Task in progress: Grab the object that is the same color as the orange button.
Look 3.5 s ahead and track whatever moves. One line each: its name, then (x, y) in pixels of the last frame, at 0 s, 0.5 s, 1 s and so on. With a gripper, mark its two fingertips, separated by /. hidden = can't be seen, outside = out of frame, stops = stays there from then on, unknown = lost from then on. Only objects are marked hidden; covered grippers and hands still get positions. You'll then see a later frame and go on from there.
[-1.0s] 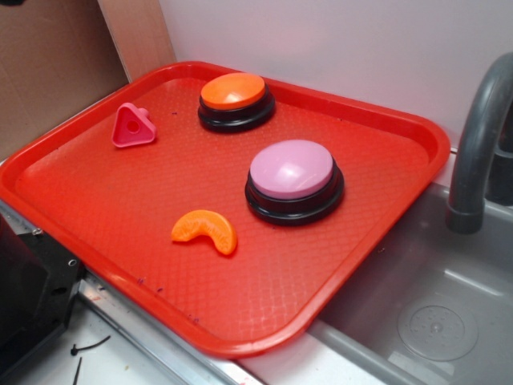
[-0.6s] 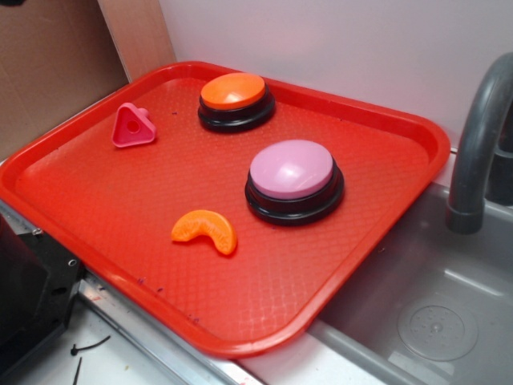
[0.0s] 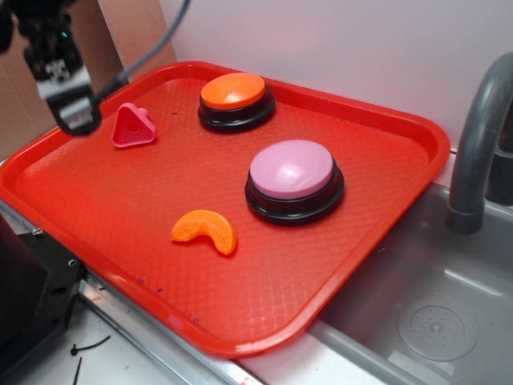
orange toy fruit slice: (205, 229) (211, 226) (218, 223) (224, 220) (230, 216) (224, 208) (170, 187) (105, 121)
robot's right gripper: (72, 64)/(89, 108) (141, 155)/(143, 207) (191, 199)/(195, 248) (218, 200)/(224, 247) (229, 207)/(231, 241) (232, 212)/(234, 240) (172, 205)/(178, 230) (88, 138)/(108, 144)

